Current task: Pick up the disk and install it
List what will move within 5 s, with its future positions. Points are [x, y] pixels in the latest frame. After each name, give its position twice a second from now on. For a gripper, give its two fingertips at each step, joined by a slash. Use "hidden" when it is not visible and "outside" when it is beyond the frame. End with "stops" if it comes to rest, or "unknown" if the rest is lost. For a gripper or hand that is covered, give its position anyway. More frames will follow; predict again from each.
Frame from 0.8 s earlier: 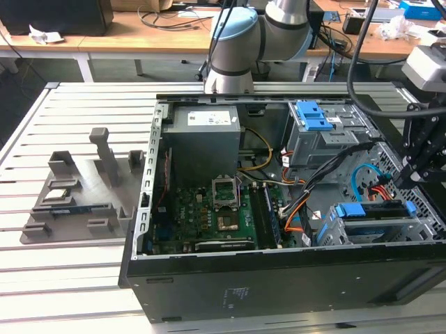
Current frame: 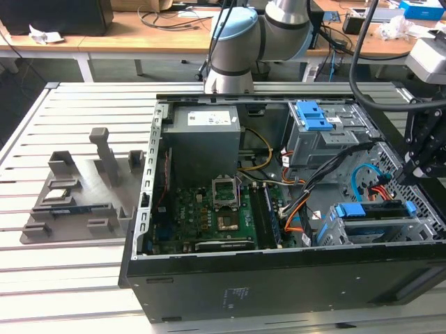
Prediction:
black robot gripper: [397, 178]/[401, 183] [393, 179]/[397, 184] [388, 179]/[393, 184] [384, 180]/[389, 185] [381, 182]/[385, 187] [380, 189]/[384, 194] [379, 196]/[383, 201] [379, 199]/[382, 204] stops

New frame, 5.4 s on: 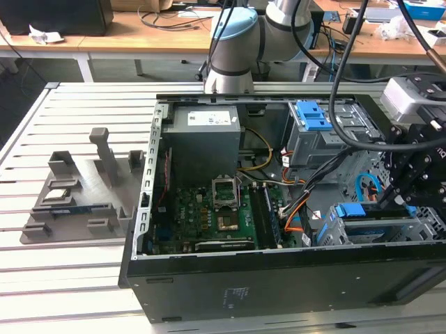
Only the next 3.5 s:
black robot gripper: [378, 202]/[382, 207] [377, 201]/[380, 206] [375, 201]/[379, 206] [375, 201]/[378, 206] [374, 201]/[378, 206] [377, 190]/[381, 195] [381, 179]/[385, 184] [384, 168]/[388, 173]

